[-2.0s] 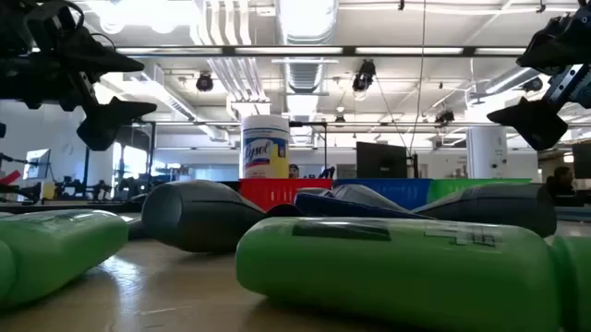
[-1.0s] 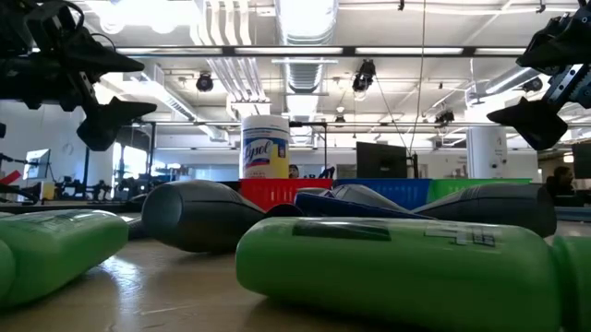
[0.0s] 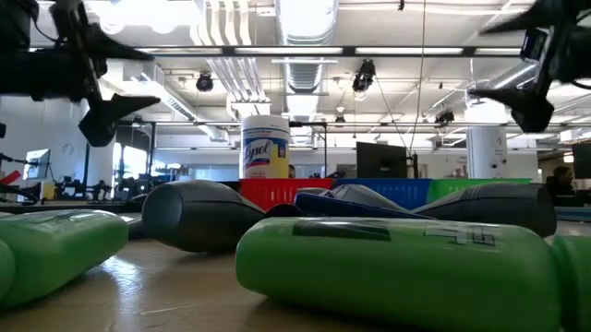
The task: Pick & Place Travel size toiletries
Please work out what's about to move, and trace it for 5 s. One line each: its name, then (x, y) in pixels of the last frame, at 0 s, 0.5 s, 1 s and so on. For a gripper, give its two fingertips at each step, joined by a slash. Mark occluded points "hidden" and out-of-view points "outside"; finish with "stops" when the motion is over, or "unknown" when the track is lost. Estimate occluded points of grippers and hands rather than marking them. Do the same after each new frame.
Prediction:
dark gray bottle: (488, 211) (488, 211) (488, 211) (488, 211) (488, 211) (485, 210) (476, 200) (474, 185) (472, 170) hidden hidden
robot's left gripper: (158, 105)/(155, 66) (157, 101)/(153, 57) (154, 111)/(151, 68) (153, 113)/(151, 70) (151, 124)/(151, 81) (151, 125)/(151, 83) stops
robot's right gripper: (475, 34)/(465, 89) outside/(441, 4) outside (400, 28)/(445, 104) (456, 163)/(498, 184) (481, 253)/(506, 244) (466, 208)/(488, 211) (452, 77)/(486, 85) (446, 155)/(474, 156) (458, 180)/(497, 180) (420, 129)/(461, 143)

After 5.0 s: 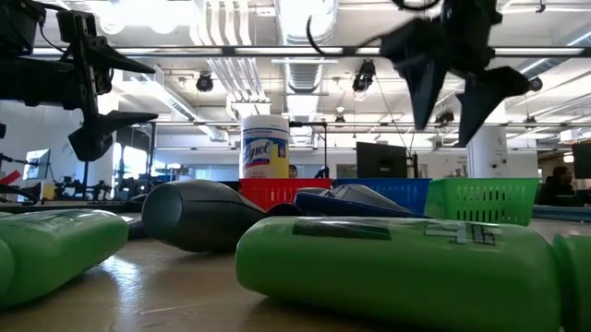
robot's left gripper: (153, 126)/(154, 86) (154, 127)/(158, 89) (145, 123)/(133, 81) (141, 122)/(124, 80) (139, 121)/(121, 78) (162, 105)/(159, 77) (183, 94)/(183, 64) (175, 127)/(176, 112) (174, 199)/(189, 189) (179, 229)/(196, 230) (197, 223)/(213, 226)
robot's right gripper: (420, 129)/(461, 143) (435, 163)/(472, 169) (434, 180)/(493, 183) (462, 98)/(542, 106) (469, 109)/(531, 118) (486, 157)/(538, 167) (473, 146)/(518, 171) (470, 145)/(529, 172) (476, 151)/(538, 178) stops

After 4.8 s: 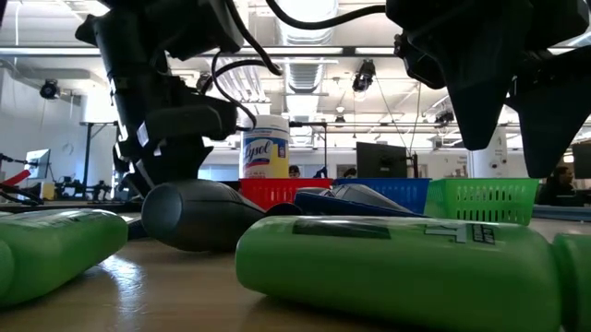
dark toiletry tube: (148, 227) (150, 227) (139, 202) (179, 165) (211, 136) hidden hidden hidden hidden hidden hidden
robot's left gripper: (182, 230)/(198, 234) (196, 225)/(206, 227) (175, 208)/(182, 205) (232, 89)/(243, 77) (224, 155)/(242, 146) (234, 107)/(251, 85) (188, 79)/(200, 52) (136, 99)/(113, 76) (51, 145)/outside (29, 223)/outside outside
robot's right gripper: (478, 152)/(539, 178) (475, 152)/(537, 178) (469, 152)/(528, 178) (470, 146)/(528, 175) (453, 146)/(516, 175) (455, 146)/(518, 176) (406, 154)/(466, 179) (427, 150)/(488, 178) (467, 143)/(524, 176) (491, 140)/(550, 175) (495, 139)/(553, 175)

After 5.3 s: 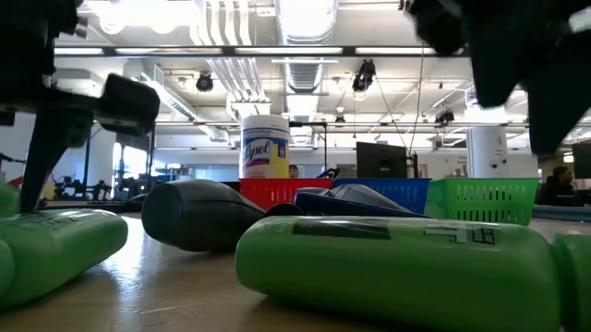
green bottle: (3, 207) (89, 84) (215, 60) (266, 108) hidden hidden hidden hidden hidden hidden hidden
dark gray bottle: (205, 217) (205, 217) (205, 217) (205, 217) (205, 217) (205, 217) (207, 217) (214, 216) (211, 210) (205, 191) (199, 172)
robot's left gripper: (15, 223)/outside (119, 111)/(69, 105) (241, 81)/(240, 68) (266, 149)/(282, 135) (282, 163)/(309, 142) (203, 150)/(224, 127) (173, 186)/(218, 144) (193, 237)/(245, 226) (201, 241)/(238, 254) (219, 242)/(249, 252) (227, 194)/(239, 192)
robot's right gripper: (495, 109)/(545, 152) outside outside/(546, 41) (472, 8)/(544, 56) (475, 13)/(545, 60) (499, 18)/(566, 64) (527, 21)/(586, 67) (527, 21)/(586, 67) (529, 24)/(586, 69) (530, 25)/(584, 71) outside/(565, 50)

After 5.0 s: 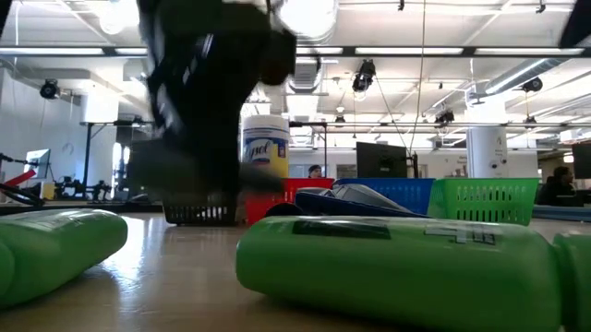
dark gray bottle: (199, 172) (246, 65) (260, 25) (272, 9) (277, 18) (284, 21) (291, 25) (322, 37) (389, 62) (475, 86) (482, 129)
robot's left gripper: (227, 194)/(239, 192) (270, 85)/(276, 74) (283, 44)/(288, 31) (307, 20)/(315, 3) (306, 29)/(314, 16) (316, 26)/(325, 13) (315, 34)/(323, 24) (300, 49)/(310, 41) (247, 81)/(245, 81) (235, 88)/(235, 79) (237, 88)/(239, 81)
robot's right gripper: outside/(565, 50) outside/(396, 15) outside/(328, 29) outside/(334, 55) outside/(330, 52) outside/(325, 43) outside/(320, 31) (315, 18)/(328, 43) (358, 53)/(374, 76) (488, 82)/(504, 92) (466, 128)/(482, 132)

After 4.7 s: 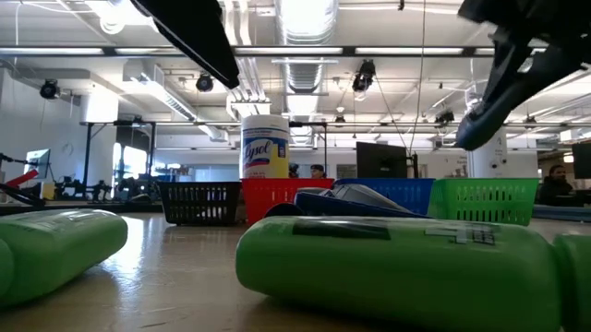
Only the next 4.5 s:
dark gray bottle: (499, 105) (471, 145) hidden hidden hidden hidden hidden hidden hidden hidden
dark gray bottle: (364, 210) (364, 210) (364, 210) (364, 210) (364, 211) (365, 212) (367, 213) (361, 199) (329, 124) (297, 49)
robot's left gripper: (235, 86)/(236, 77) (237, 89)/(239, 82) (231, 92)/(231, 88) (191, 134)/(173, 141) (140, 153)/(126, 153) (129, 151)/(109, 149) (137, 148)/(113, 146) (144, 142)/(121, 136) (196, 79)/(158, 70) (250, 24)/outside
robot's right gripper: (488, 101)/(504, 106) (459, 145)/(477, 146) (444, 146)/(483, 148) (395, 115)/(444, 137) (346, 182)/(405, 195) (347, 219)/(398, 225) (344, 222)/(384, 225) (364, 234)/(400, 234) (317, 84)/(339, 108) (290, 13)/(307, 44)

